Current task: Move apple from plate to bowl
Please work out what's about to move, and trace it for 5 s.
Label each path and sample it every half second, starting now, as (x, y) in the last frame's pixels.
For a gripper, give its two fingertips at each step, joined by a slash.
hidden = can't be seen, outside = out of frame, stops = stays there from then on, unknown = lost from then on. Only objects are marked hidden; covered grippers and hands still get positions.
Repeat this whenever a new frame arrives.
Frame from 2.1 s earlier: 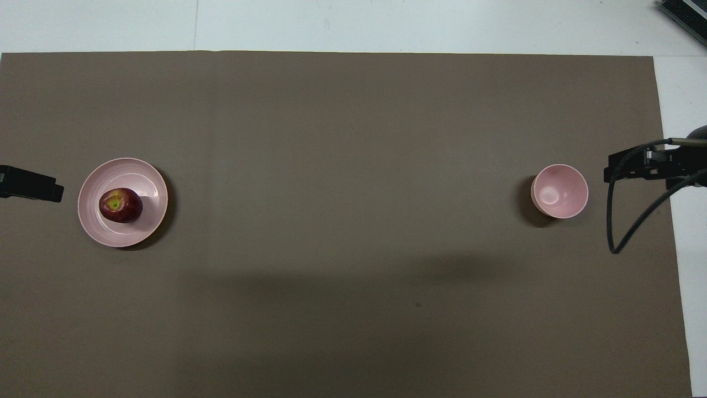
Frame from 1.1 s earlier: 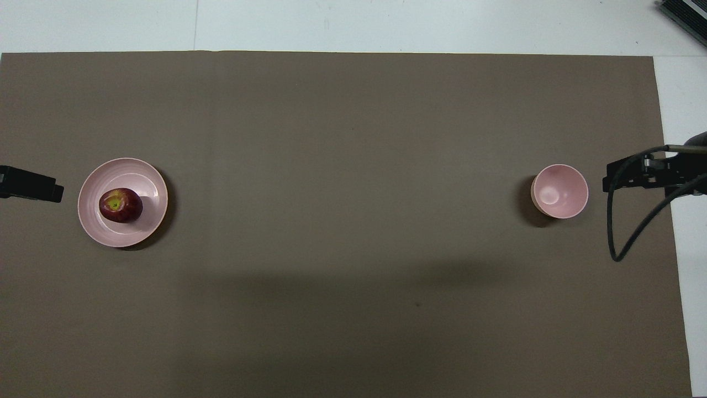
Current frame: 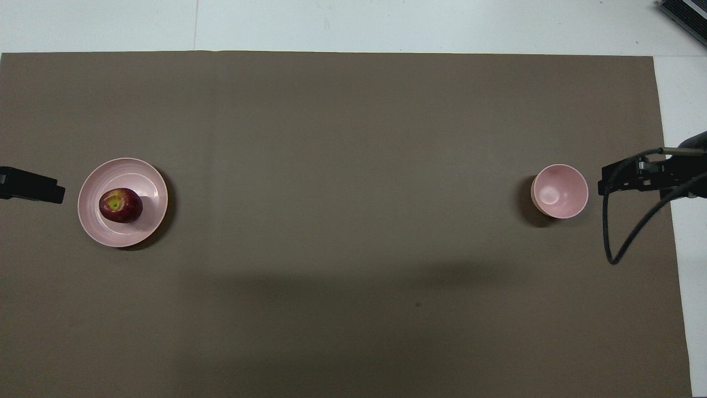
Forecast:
dark red apple: (120, 205) (120, 205) (120, 205) (120, 205) (120, 205) (120, 205) (121, 205) (123, 203) (130, 199) (157, 199) (203, 206)
robot's left gripper: (56, 194)/outside (56, 194)/outside (76, 191)/(14, 184) (102, 188)/(50, 182) (116, 198)/(69, 191) (131, 200)/(89, 194) (139, 205)/(99, 200) (137, 203)/(104, 198) (142, 197)/(108, 193) (183, 194)/(154, 195) (233, 209)/(207, 212)
robot's right gripper: (655, 195)/(596, 190) (618, 205)/(563, 190) (544, 224)/(498, 194) (475, 232)/(440, 191) (416, 237)/(394, 189) (359, 238)/(351, 189) (331, 233)/(331, 184) (321, 238)/(321, 190) (310, 241)/(311, 192) stops

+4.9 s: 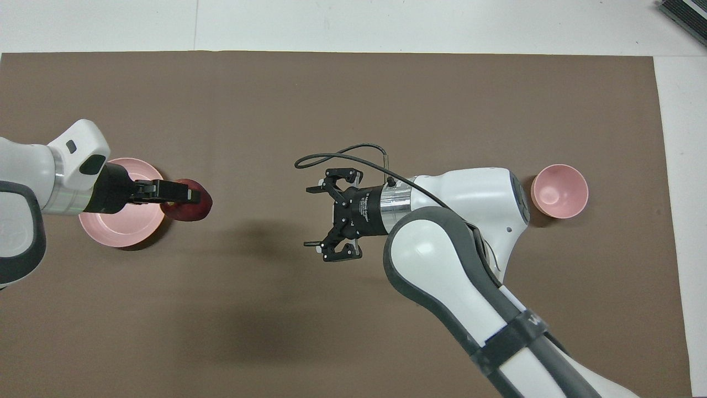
dark red apple: (187, 200) (249, 221) (277, 219) (284, 220) (286, 218) (288, 214) (292, 214) (312, 215) (358, 217) (461, 209) (534, 204)
robot's left gripper: (221, 204)/(195, 207) (266, 216)/(239, 219) (293, 212)/(264, 217) (297, 212)/(268, 218) (296, 209)/(267, 216) (299, 209)/(263, 218) (295, 212)/(258, 218) (232, 202)/(190, 204) (158, 197)/(116, 189) (126, 182)/(79, 169) (95, 175)/(41, 158)
robot's right gripper: (305, 242)/(307, 193) (300, 245)/(302, 196) (293, 249)/(293, 199) (283, 242)/(287, 193) (281, 238)/(284, 197) (282, 234)/(286, 193) (287, 236)/(288, 195) (342, 235)/(334, 195) (415, 231)/(401, 193) (502, 222)/(481, 189) (580, 204)/(550, 182)

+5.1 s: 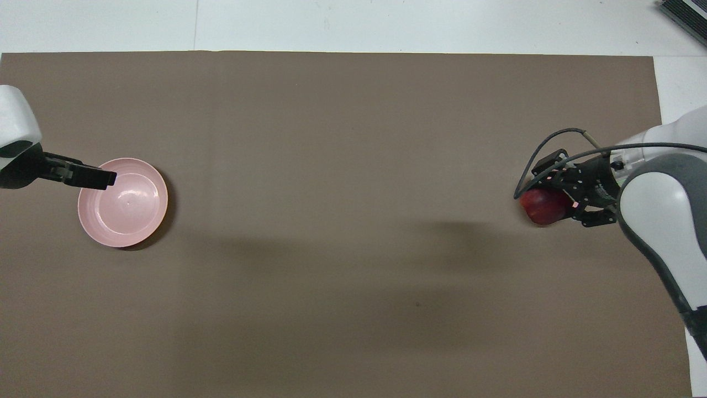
dark red apple: (545, 203) (579, 189) (579, 187) (570, 193) (566, 196) stops
robot's left gripper: (90, 174)/(34, 157) (76, 182)/(18, 163) (58, 188)/outside (39, 196)/outside (38, 196)/outside stops
robot's right gripper: (587, 199)/(557, 178) (597, 187)/(564, 173) (582, 199)/(550, 186) (581, 199)/(550, 187) (581, 199)/(550, 186) (591, 202)/(552, 185) (585, 204)/(544, 185) (597, 198)/(550, 187) (637, 191)/(581, 189) (656, 199)/(595, 198) (655, 198)/(594, 197)

